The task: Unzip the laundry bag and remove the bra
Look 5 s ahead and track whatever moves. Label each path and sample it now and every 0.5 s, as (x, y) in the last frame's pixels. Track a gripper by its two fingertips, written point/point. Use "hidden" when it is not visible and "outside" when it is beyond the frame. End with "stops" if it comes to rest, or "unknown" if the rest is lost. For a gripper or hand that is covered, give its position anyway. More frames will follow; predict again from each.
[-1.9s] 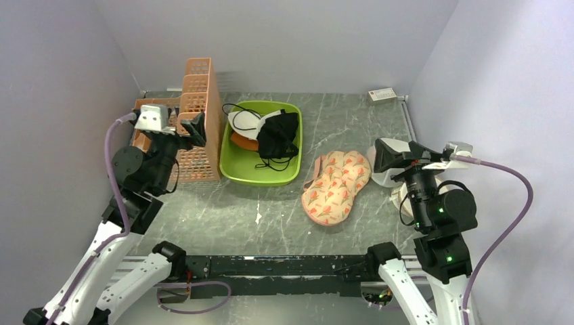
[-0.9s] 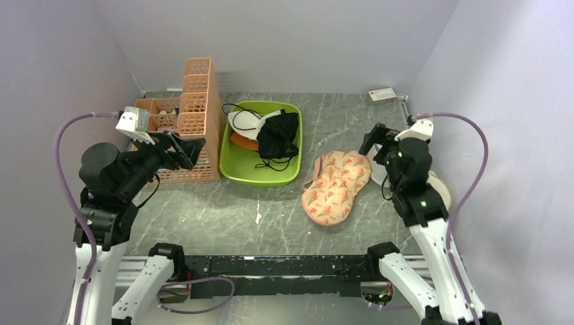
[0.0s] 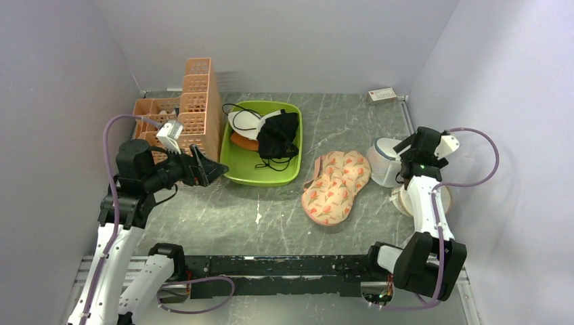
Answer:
white mesh laundry bag: (390, 162) (390, 160) (372, 135) (263, 208) (257, 209) (261, 205) (264, 206) stops
robot's left gripper: (211, 164)/(227, 167) (213, 168)/(228, 170) (218, 171)/(231, 172) (217, 167)/(232, 167) (218, 172)/(232, 173) (257, 205)/(274, 214) (270, 207)/(283, 215) (271, 211)/(271, 211) stops
robot's right gripper: (404, 148)/(419, 166) (403, 152)/(403, 153) (384, 127)/(385, 127) (274, 189)/(274, 189) (264, 196)/(265, 197) (274, 192)/(275, 192) (274, 194)/(275, 194) (278, 188)/(285, 187) (278, 207)/(283, 198) (271, 211)/(274, 206) (274, 206)/(275, 203)

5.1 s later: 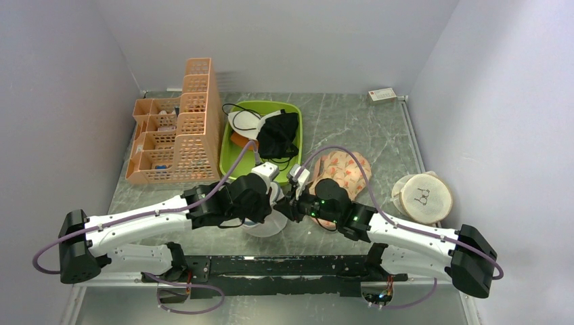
white mesh laundry bag: (265, 210) (267, 210) (271, 211) (268, 214) (269, 216) (271, 215) (267, 219) (268, 220) (278, 218) (278, 224) (274, 231)
red bra: hidden hidden hidden hidden hidden (273, 210) hidden hidden hidden (280, 217) (272, 231)
robot's left gripper: (270, 211)/(270, 211) (271, 211)/(271, 211) (268, 211)/(271, 212) (269, 205)/(285, 215) (277, 207)/(277, 207) (271, 203)/(271, 203) (267, 201)/(282, 211) (276, 208)/(276, 208) (271, 203)/(271, 203) (267, 203)/(282, 214) (275, 204)/(282, 210)
robot's right gripper: (273, 206)/(275, 203) (276, 202)/(277, 202) (293, 192)/(294, 192) (284, 204)/(284, 203) (284, 204)/(284, 204) (295, 194)/(295, 193) (285, 208)/(285, 207) (281, 207)/(281, 206) (297, 195)/(297, 195) (289, 203)/(289, 202) (279, 206)/(279, 206)

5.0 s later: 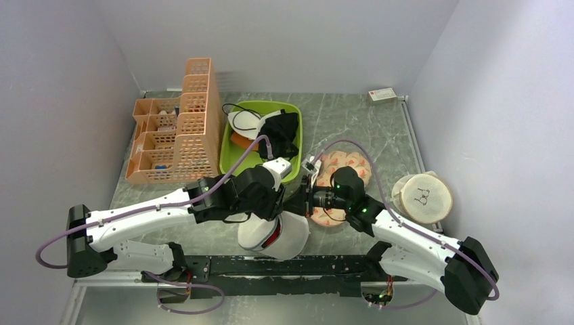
white mesh laundry bag: (274, 232) (272, 232) (271, 226) (272, 217) (271, 219) (270, 221) (268, 223) (270, 224) (272, 224) (273, 222) (272, 215)
red bra: (271, 233) (266, 226) (267, 223) (269, 216) (268, 220) (268, 221) (267, 223) (268, 224) (271, 224) (277, 222) (275, 217)
robot's left gripper: (275, 204)/(282, 210) (274, 207)/(275, 208) (267, 202)/(267, 202) (261, 197)/(262, 197) (262, 199)/(281, 211) (251, 194)/(272, 207) (261, 197)/(279, 209) (262, 208)/(277, 219) (260, 216)/(260, 216) (256, 220)/(256, 220) (257, 195)/(257, 195)
robot's right gripper: (279, 206)/(279, 206) (279, 204)/(279, 204) (279, 196)/(279, 196) (279, 193)/(280, 193) (279, 198)/(280, 198) (280, 201)/(280, 201) (279, 202)/(279, 202) (278, 202)/(279, 202) (277, 201)/(278, 201) (273, 195)/(273, 194) (287, 199)/(301, 191)

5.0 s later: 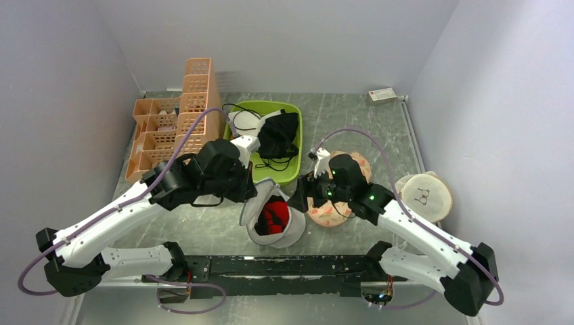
white mesh laundry bag: (272, 215) (268, 210) (263, 208) (264, 207) (265, 205) (264, 203) (263, 203) stops
red bra: (274, 216) (279, 212) (278, 207) (276, 204) (275, 206) (274, 207) (274, 208) (274, 205) (273, 191) (272, 157) (279, 117)
robot's left gripper: (257, 193)/(257, 193) (246, 189)/(246, 189) (208, 190)/(219, 191) (227, 183)/(250, 188) (275, 196)/(288, 203) (281, 197)/(294, 205) (281, 198)/(291, 203) (285, 198)/(285, 198) (275, 187)/(275, 187) (296, 101)/(296, 101) (278, 74)/(278, 74)
robot's right gripper: (288, 201)/(302, 193) (291, 218)/(300, 213) (294, 210)/(296, 209) (294, 203)/(300, 200) (294, 200)/(297, 199) (297, 203)/(297, 203) (294, 202)/(294, 202) (293, 201)/(294, 201) (291, 205)/(291, 204) stops

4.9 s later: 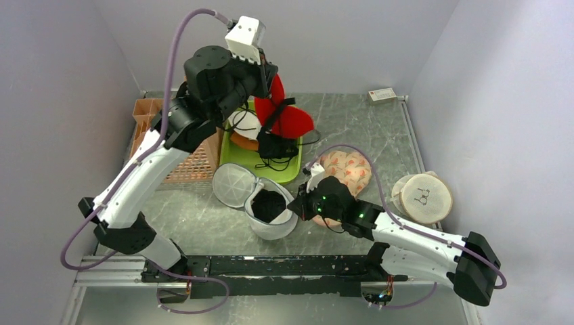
red bra: (281, 112) (268, 150) (273, 152) stops
black bra: (267, 207) (267, 207) (267, 207) (267, 207) (267, 207) (266, 208) (266, 208) (266, 207) (261, 183) (256, 155) (259, 123)
robot's left gripper: (279, 69)/(279, 69) (278, 120)/(278, 120) (266, 135)/(278, 139) (253, 154)/(272, 159) (259, 200)/(268, 204) (252, 199)/(264, 204) (263, 195)/(267, 197) (264, 192)/(264, 192) (256, 170)/(256, 170) (258, 122)/(258, 122) (253, 84)/(253, 84)

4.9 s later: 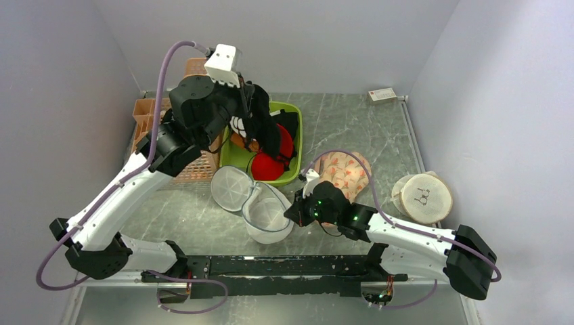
white mesh laundry bag: (256, 207) (256, 207) (256, 207) (256, 207) (256, 207) (256, 207) (256, 206) (249, 203) (232, 193) (228, 191) (234, 197)
black bra: (259, 121) (258, 137) (257, 144) (253, 141) stops
robot's left gripper: (253, 86)/(253, 86) (262, 107)/(262, 107) (250, 127)/(269, 131) (222, 168)/(246, 170) (211, 199)/(224, 194) (212, 198)/(216, 196) (220, 193)/(221, 193) (205, 175)/(205, 175) (190, 167)/(190, 167) (192, 164)/(192, 164) (230, 189)/(230, 189)
robot's right gripper: (285, 214)/(285, 213) (286, 214)/(287, 214) (287, 213)/(288, 213) (288, 213)/(288, 213) (290, 213)/(290, 212) (289, 213)/(290, 212) (288, 214)/(289, 213) (285, 210)/(285, 209) (268, 197)/(269, 197) (250, 194)/(251, 193) (252, 190)/(252, 190)

